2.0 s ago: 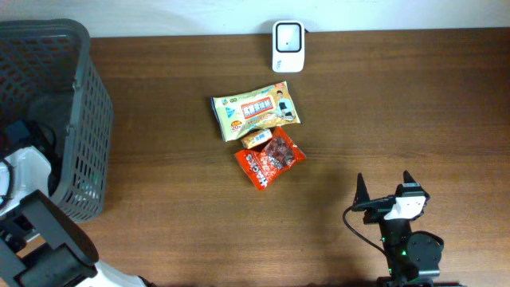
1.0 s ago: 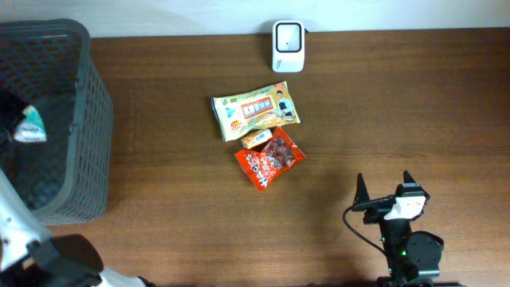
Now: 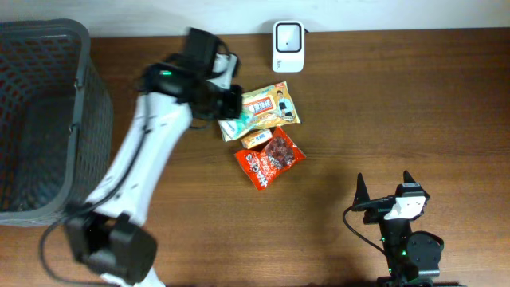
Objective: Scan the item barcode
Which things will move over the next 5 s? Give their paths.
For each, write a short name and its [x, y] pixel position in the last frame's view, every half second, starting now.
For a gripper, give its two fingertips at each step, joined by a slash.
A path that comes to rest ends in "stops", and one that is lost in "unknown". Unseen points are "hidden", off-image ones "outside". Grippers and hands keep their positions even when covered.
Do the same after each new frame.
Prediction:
teal tissue pack: [237, 123] [190, 165] [180, 174] [180, 174] [181, 174] [182, 173] [210, 159] [222, 153] stops
robot's left gripper: [237, 111]/[240, 111] [222, 123]/[260, 127] [190, 110]/[209, 111] [184, 154]/[184, 154] [179, 175]/[179, 175] [188, 172]/[188, 172] [233, 152]/[233, 152] [230, 125]/[241, 127] [131, 80]/[180, 76] [134, 102]/[182, 96] [169, 113]/[211, 108]
robot's right gripper: [362, 175]/[404, 173] [362, 175]/[405, 173] [362, 175]/[404, 173] [362, 175]/[405, 173] [362, 175]/[405, 173] [362, 175]/[405, 173] [362, 175]/[405, 173] [362, 175]/[405, 173] [362, 175]/[405, 173] [362, 175]/[405, 173] [350, 177]/[390, 161]

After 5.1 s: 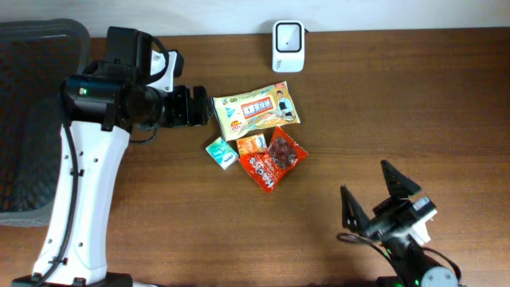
robot's left gripper: [170, 114]/[210, 109] [174, 125]/[174, 125] [129, 151]/[129, 151] [93, 157]/[93, 157] [67, 165]/[67, 165] [92, 151]/[92, 151] [95, 168]/[95, 168] [79, 172]/[79, 172] [72, 178]/[72, 178] [72, 158]/[94, 142] [158, 130]/[200, 136]
robot's right gripper: [346, 186]/[383, 162] [351, 192]/[387, 164] [339, 166]/[372, 146] [332, 165]/[363, 146] [330, 164]/[360, 147] [326, 158]/[355, 145] [324, 159]/[352, 146] [324, 159]/[352, 146] [324, 160]/[352, 147] [327, 159]/[355, 145] [327, 151]/[354, 138]

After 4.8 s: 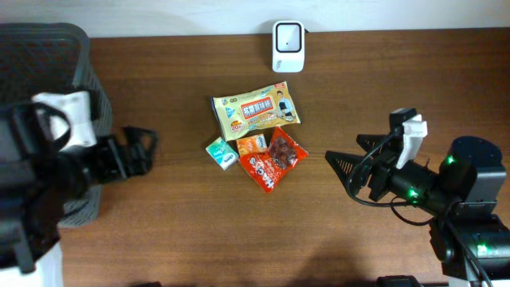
red snack bag: [273, 159] [273, 159] [273, 159] [273, 159] [275, 159] [275, 159] [277, 159] [282, 158] [285, 157] [276, 148] [251, 126]
robot's left gripper: [112, 141]/[158, 134] [211, 134]/[247, 142] [219, 140]/[251, 144] [243, 158]/[272, 162] [251, 157]/[279, 162] [230, 159]/[259, 160] [243, 161]/[274, 165] [250, 160]/[275, 162] [267, 156]/[268, 156] [264, 155]/[264, 155] [244, 124]/[244, 124]
robot's right gripper: [329, 153]/[357, 138] [318, 138]/[343, 136] [303, 141]/[321, 151] [302, 143]/[319, 152] [329, 114]/[356, 107] [331, 126]/[358, 122] [329, 123]/[356, 122] [329, 123]/[355, 122] [329, 123]/[355, 122] [326, 120]/[352, 122] [325, 120]/[351, 122]

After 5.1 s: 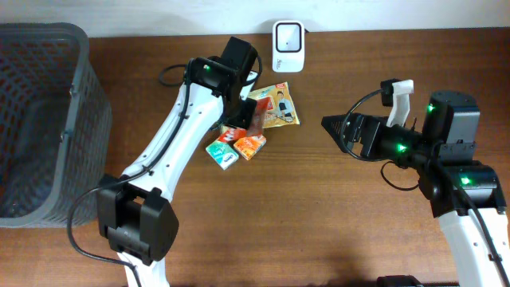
red snack bag: [246, 122] [226, 116] hidden [258, 128] [268, 141] [272, 146] [272, 146] [283, 150] [292, 157] [289, 158] [277, 160]
robot's left gripper: [235, 119]/[235, 119] [210, 109]/[210, 109] [251, 123]/[251, 123] [259, 136]/[283, 147] [240, 113]/[250, 114] [249, 138]/[249, 138] [251, 139]/[251, 139] [274, 143]/[274, 143] [279, 137]/[279, 137] [308, 153]/[308, 153] [312, 146]/[312, 146]
robot's right gripper: [325, 120]/[351, 122] [325, 120]/[351, 123] [325, 121]/[351, 124] [325, 121]/[351, 124] [325, 121]/[351, 124] [326, 121]/[352, 124] [326, 121]/[352, 124] [326, 121]/[352, 124] [328, 122]/[356, 126] [370, 126]/[394, 144] [373, 126]/[397, 146]

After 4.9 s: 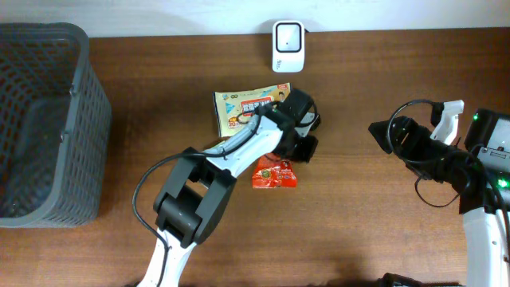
robot's left gripper: [308, 156]/[308, 156] [284, 132]/[284, 132] [283, 159]/[283, 159] [290, 138]/[290, 138] [285, 170]/[285, 170] [289, 147]/[289, 147] [221, 112]/[261, 116] [222, 124]/[261, 127] [227, 125]/[265, 127] [234, 126]/[264, 128] [261, 154]/[292, 159]
robot's right gripper: [373, 126]/[397, 146] [372, 127]/[397, 145] [372, 128]/[397, 145] [372, 128]/[397, 145] [372, 128]/[397, 146] [372, 128]/[397, 146] [372, 128]/[397, 146] [371, 127]/[396, 148] [323, 128]/[347, 143] [290, 153]/[314, 160] [306, 157]/[335, 170]

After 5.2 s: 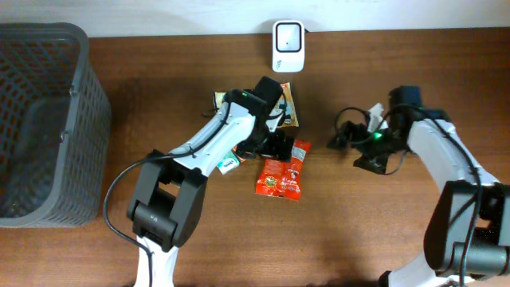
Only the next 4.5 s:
red snack bag: [282, 167] [287, 168] [279, 155] [272, 141] [265, 128] [278, 145] [283, 151] [284, 154] [285, 154] [271, 142]
robot's left gripper: [256, 155]/[289, 159] [272, 167]/[290, 169] [274, 160]/[274, 160] [238, 107]/[238, 107] [265, 131]/[269, 133] [279, 130]/[289, 134] [237, 130]/[276, 130] [264, 160]/[296, 160] [278, 155]/[290, 155] [258, 134]/[258, 134]
robot's right gripper: [329, 145]/[355, 163] [343, 133]/[360, 155] [342, 134]/[360, 154] [343, 135]/[360, 155] [342, 138]/[360, 159] stops

